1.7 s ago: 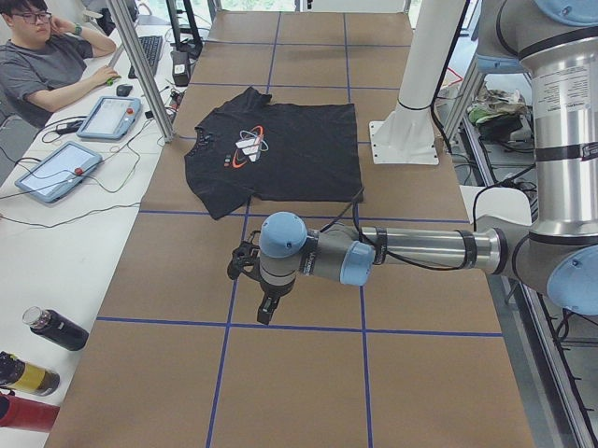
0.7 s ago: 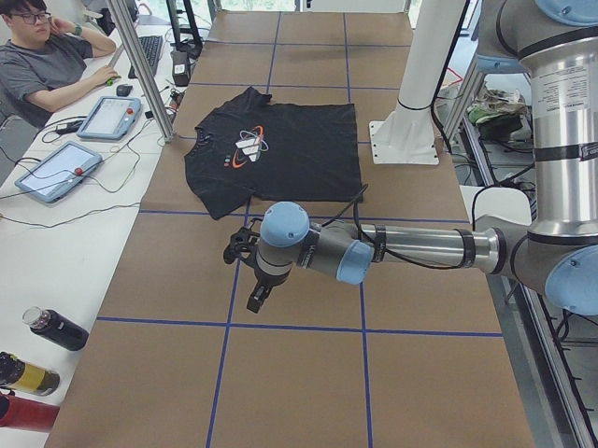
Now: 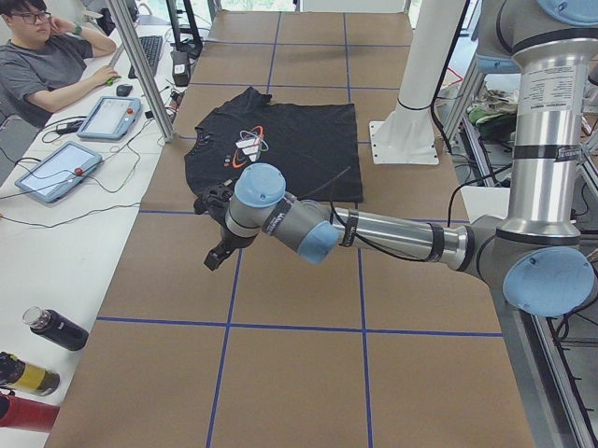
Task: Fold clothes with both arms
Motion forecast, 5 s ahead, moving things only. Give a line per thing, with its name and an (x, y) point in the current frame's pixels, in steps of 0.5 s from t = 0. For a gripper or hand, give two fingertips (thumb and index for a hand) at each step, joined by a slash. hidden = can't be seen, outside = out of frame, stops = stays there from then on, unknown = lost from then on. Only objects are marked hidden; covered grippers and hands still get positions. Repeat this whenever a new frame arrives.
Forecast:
robot's left gripper: (216, 266)/(241, 243) (201, 245)/(229, 226) (200, 237)/(229, 220) (196, 221)/(220, 201) (197, 210)/(217, 190) stops
robot's right gripper: (295, 5)/outside (291, 4)/outside (278, 12)/(276, 4) (254, 47)/(254, 40) (245, 76)/(247, 68) (246, 87)/(249, 80) (248, 91)/(250, 84) (250, 93)/(251, 88) (249, 91)/(249, 90) (244, 87)/(244, 86) (235, 90)/(235, 90)

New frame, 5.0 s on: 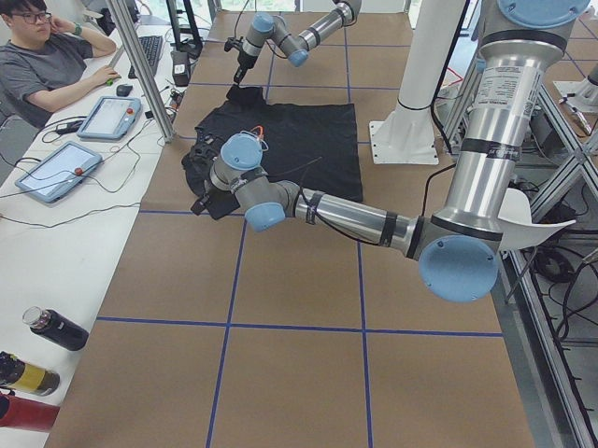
human hand on the right: (52, 32)/(48, 22) (52, 32)/(48, 22) (52, 32)/(48, 22) (52, 32)/(48, 22) (56, 37)/(51, 31) (59, 43)/(54, 40) (62, 81)/(56, 86) stops
robot's left gripper: (198, 209)/(219, 189) (198, 209)/(218, 189) (198, 209)/(218, 189) (199, 207)/(219, 188) (203, 200)/(216, 179) (202, 206)/(211, 185) (211, 216)/(217, 196) (218, 220)/(222, 203) (213, 219)/(216, 208) (209, 221)/(212, 211) (210, 218)/(212, 211)
robot's right gripper: (235, 89)/(235, 89) (229, 106)/(229, 106) (230, 117)/(230, 117) (230, 122)/(234, 116) (236, 103)/(242, 92) (252, 71)/(255, 61) (266, 54)/(267, 44) stops

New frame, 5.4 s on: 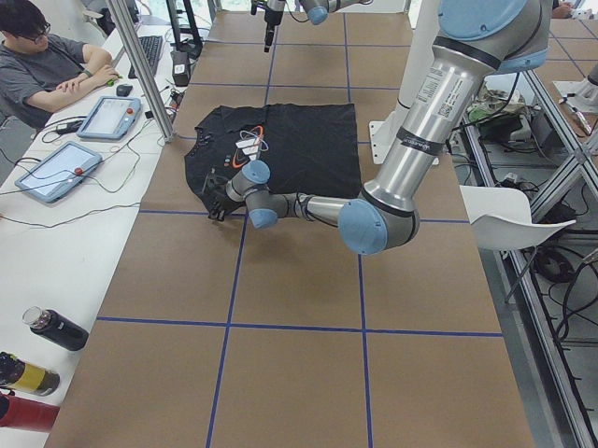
robot's left gripper: (211, 218)/(212, 211) (211, 219)/(213, 213) (212, 220)/(213, 213) (212, 219)/(214, 213) (213, 219)/(214, 214) (213, 215)/(214, 215) (216, 200)/(216, 200) (215, 170)/(215, 170) (229, 155)/(229, 155) (228, 155)/(229, 150) (239, 151)/(246, 135)

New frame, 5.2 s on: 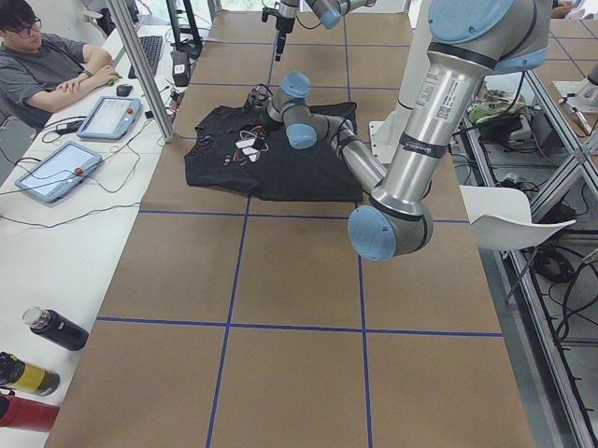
robot's left gripper: (253, 148)/(261, 130) (283, 164)/(292, 144) (317, 178)/(323, 159) (342, 194)/(345, 175) (355, 200)/(358, 182) (357, 201)/(359, 186) (358, 202)/(358, 189) (358, 203)/(358, 191) (358, 201)/(358, 193) (358, 197)/(358, 196) (357, 194)/(357, 194)
robot's right gripper: (276, 61)/(277, 53) (309, 71)/(309, 63) (337, 84)/(337, 75) (344, 88)/(343, 79) (344, 88)/(343, 80) (344, 88)/(343, 79) (343, 88)/(342, 79) (343, 88)/(342, 79) (343, 88)/(342, 79) (343, 89)/(342, 80) (341, 93)/(341, 83)

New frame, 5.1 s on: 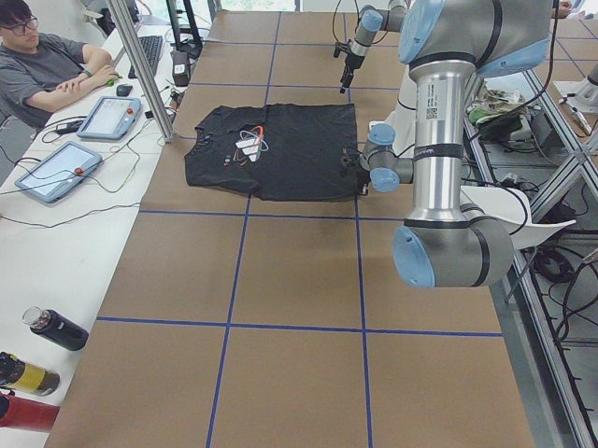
black printed T-shirt: (277, 152) (277, 152) (277, 152) (277, 152) (276, 152) (276, 152) (276, 151) (274, 147) (286, 142) (298, 142) (297, 145)
robot's left gripper: (357, 194)/(357, 193) (356, 193)/(356, 192) (353, 191)/(353, 191) (352, 191)/(352, 190) (352, 191)/(352, 190) (352, 189)/(352, 188) (352, 186)/(352, 186) (349, 169)/(349, 169) (359, 144)/(359, 143) (384, 124)/(385, 123) (362, 131)/(362, 130)
robot's right gripper: (341, 94)/(342, 84) (346, 102)/(347, 92) (351, 107)/(352, 100) (354, 109)/(355, 103) (355, 107)/(355, 106) (354, 106)/(354, 106) (349, 104)/(349, 104) (341, 90)/(341, 90) (361, 74)/(361, 74) (386, 65)/(386, 65) (358, 72)/(358, 72)

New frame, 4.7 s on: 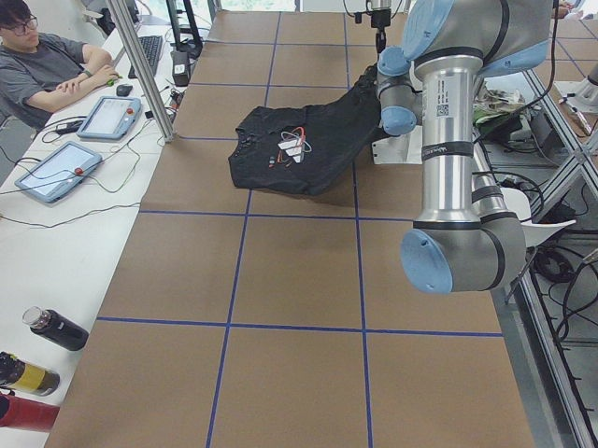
black printed T-shirt: (302, 143) (295, 146) (287, 149) (283, 149) (280, 149) (279, 149) (278, 150) (277, 151) (275, 152) (272, 154) (270, 156)
robot's left gripper: (383, 124)/(384, 124) (343, 135)/(343, 135) (305, 142)/(305, 141) (287, 142)/(287, 141) (275, 141)/(275, 140) (255, 152)/(255, 151) (242, 163)/(242, 162) (232, 175)/(232, 174) (224, 177)/(224, 176) (220, 176)/(221, 175) (218, 176)/(225, 165)
robot's right gripper: (381, 65)/(381, 65) (342, 77)/(342, 77) (317, 72)/(317, 72) (297, 66)/(297, 66) (280, 70)/(280, 70) (270, 74)/(270, 73) (267, 79)/(267, 79) (265, 86)/(265, 86) (262, 85)/(262, 85) stops

